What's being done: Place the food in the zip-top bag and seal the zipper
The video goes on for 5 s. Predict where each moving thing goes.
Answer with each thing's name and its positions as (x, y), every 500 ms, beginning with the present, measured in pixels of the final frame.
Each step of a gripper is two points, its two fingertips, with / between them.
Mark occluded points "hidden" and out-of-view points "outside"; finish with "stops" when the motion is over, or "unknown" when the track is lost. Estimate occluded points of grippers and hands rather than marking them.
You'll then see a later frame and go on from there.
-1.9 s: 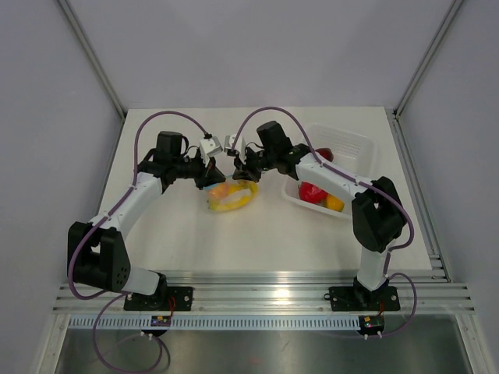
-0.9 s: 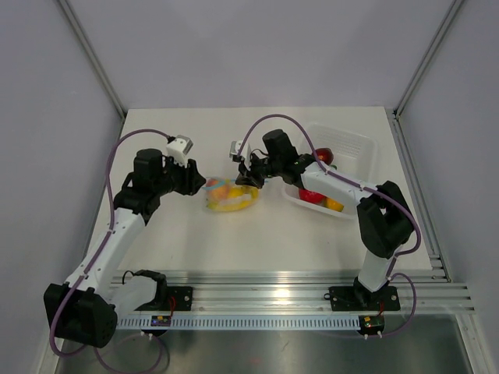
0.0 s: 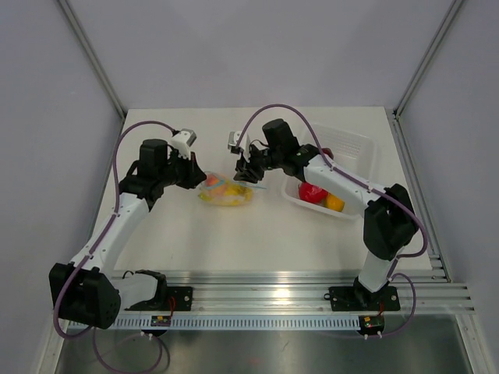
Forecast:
clear zip-top bag with bananas and peach: (227, 190) (227, 191) (228, 188) (229, 188) (231, 192) (232, 194) (231, 192) (230, 192) (231, 189) (230, 182) (229, 176)
robot's left gripper: (206, 176)/(206, 176) (210, 177)/(210, 177) (210, 177)/(210, 177) (210, 178)/(210, 178) (212, 178)/(212, 178) (212, 179)/(212, 179) (202, 212)/(213, 215) (206, 223)/(214, 220) (212, 215)/(215, 214) (215, 199)/(215, 199) (215, 185)/(215, 185)
robot's right gripper: (234, 178)/(236, 170) (211, 177)/(215, 168) (211, 182)/(217, 172) (214, 181)/(220, 171) (221, 187)/(228, 175) (229, 187)/(235, 174) (239, 179)/(247, 168) (245, 174)/(253, 164) (245, 175)/(254, 164) (258, 192)/(264, 180) (262, 190)/(267, 176)

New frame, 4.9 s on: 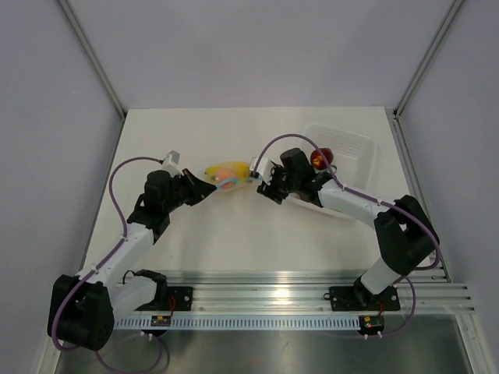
robot's left gripper: (215, 186)/(215, 186) (215, 185)/(215, 185) (215, 183)/(215, 183) (214, 185)/(214, 185) (205, 184)/(213, 184) (212, 218)/(222, 213) (226, 220)/(233, 215) (232, 210)/(236, 208) (237, 209)/(242, 205) (233, 203)/(239, 200) (212, 184)/(220, 181)
robot's right gripper: (265, 194)/(269, 180) (253, 178)/(257, 166) (245, 183)/(248, 173) (247, 179)/(251, 170) (251, 163)/(265, 159) (253, 172)/(269, 172) (254, 175)/(271, 175) (256, 177)/(272, 177) (256, 177)/(273, 177) (250, 182)/(265, 185) (240, 189)/(255, 195)

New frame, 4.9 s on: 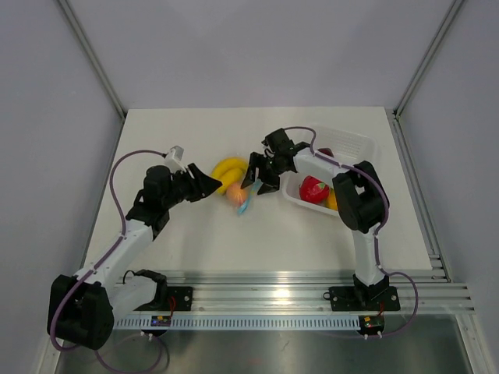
clear zip-top bag with bananas and peach: (235, 182) (222, 179) (222, 178) (219, 174) (215, 167) (218, 180) (226, 197) (227, 199) (226, 199) (228, 197) (232, 193)
robot's left gripper: (213, 185)/(221, 182) (207, 186)/(216, 184) (205, 191)/(214, 189) (204, 193)/(212, 191) (204, 194)/(212, 192) (199, 171)/(211, 174) (217, 174)/(226, 181) (224, 178)/(232, 184) (226, 180)/(231, 183) (229, 182)/(229, 182) (233, 175)/(233, 176)
robot's right gripper: (242, 187)/(257, 193) (222, 184)/(237, 190) (233, 192)/(247, 200) (229, 174)/(238, 185) (229, 175)/(229, 175) (224, 169)/(224, 169) (228, 175)/(228, 175) (230, 178)/(230, 178) (230, 179)/(230, 179) (231, 178)/(231, 178) (238, 166)/(238, 166)

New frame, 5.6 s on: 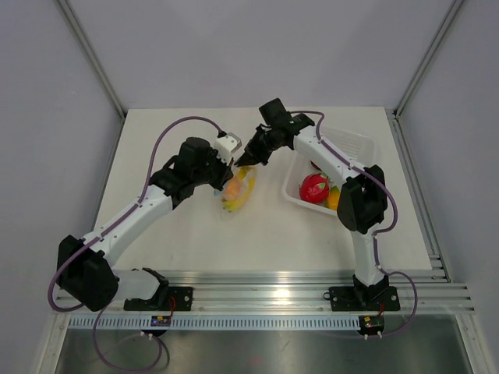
clear zip-top bag with bananas and peach: (237, 189) (236, 187) (238, 185) (239, 183) (241, 180) (248, 167) (263, 146) (259, 153) stops
robot's left gripper: (232, 175)/(232, 175) (232, 175)/(232, 175) (233, 174)/(233, 174) (233, 175)/(233, 175) (233, 175)/(233, 175) (228, 186)/(228, 186) (221, 208)/(223, 209) (228, 164)/(241, 172) (238, 148)/(250, 156) (241, 152)/(249, 158) (245, 155)/(248, 157)
robot's right gripper: (238, 164)/(238, 164) (238, 162)/(238, 162) (240, 159)/(240, 159) (243, 159)/(243, 159) (244, 155)/(244, 155) (248, 150)/(248, 150) (272, 130)/(272, 130) (269, 135)/(269, 135) stops

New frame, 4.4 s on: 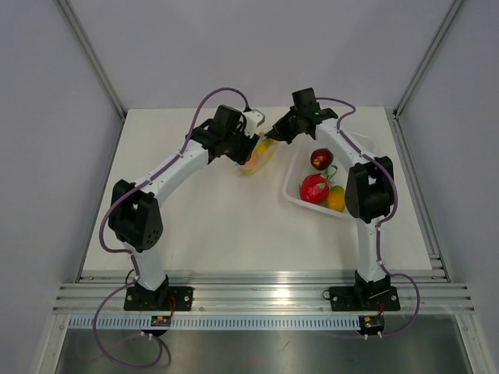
clear zip-top bag with bananas and peach: (257, 156) (258, 155) (258, 155) (255, 158) (252, 159) (251, 161) (252, 163) (272, 138) (269, 145) stops
robot's left gripper: (241, 151)/(249, 158) (244, 154)/(249, 158) (247, 155)/(247, 155) (245, 159)/(245, 159) (244, 163)/(244, 163) (243, 165)/(243, 165) (241, 167)/(241, 167) (230, 197)/(230, 197) (232, 180)/(237, 183) (243, 161)/(251, 166) (250, 146)/(258, 151)
robot's right gripper: (266, 136)/(266, 136) (266, 135)/(266, 135) (266, 135)/(266, 135) (264, 137)/(264, 137) (262, 139)/(262, 139) (261, 140)/(261, 140) (260, 140)/(260, 140) (280, 119)/(280, 119) (277, 125)/(277, 125) (278, 129)/(278, 129) (277, 129)/(277, 129)

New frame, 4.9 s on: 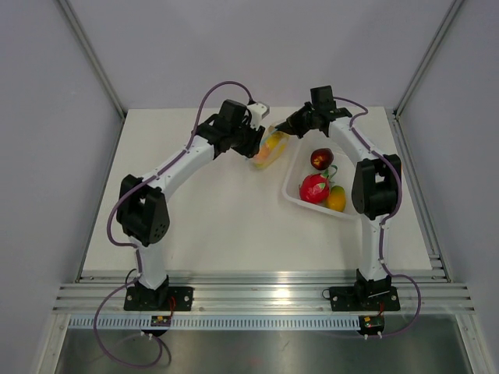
clear zip-top bag with bananas and peach: (268, 148) (268, 149) (268, 149) (266, 150) (263, 154) (260, 159) (260, 159) (275, 140) (274, 143) (269, 155) (266, 158)
robot's left gripper: (250, 146)/(258, 151) (251, 147)/(257, 151) (253, 149)/(257, 152) (256, 153)/(256, 153) (251, 161)/(251, 161) (249, 164)/(249, 164) (248, 167)/(248, 167) (236, 199)/(236, 199) (238, 182)/(241, 183) (251, 151)/(260, 156) (255, 158)/(263, 162)
robot's right gripper: (277, 129)/(277, 129) (276, 129)/(276, 129) (276, 129)/(276, 129) (276, 129)/(276, 129) (269, 134)/(269, 134) (267, 135)/(267, 135) (265, 136)/(265, 136) (282, 119)/(282, 119) (282, 121)/(282, 121) (273, 133)/(273, 133) (271, 138)/(271, 138)

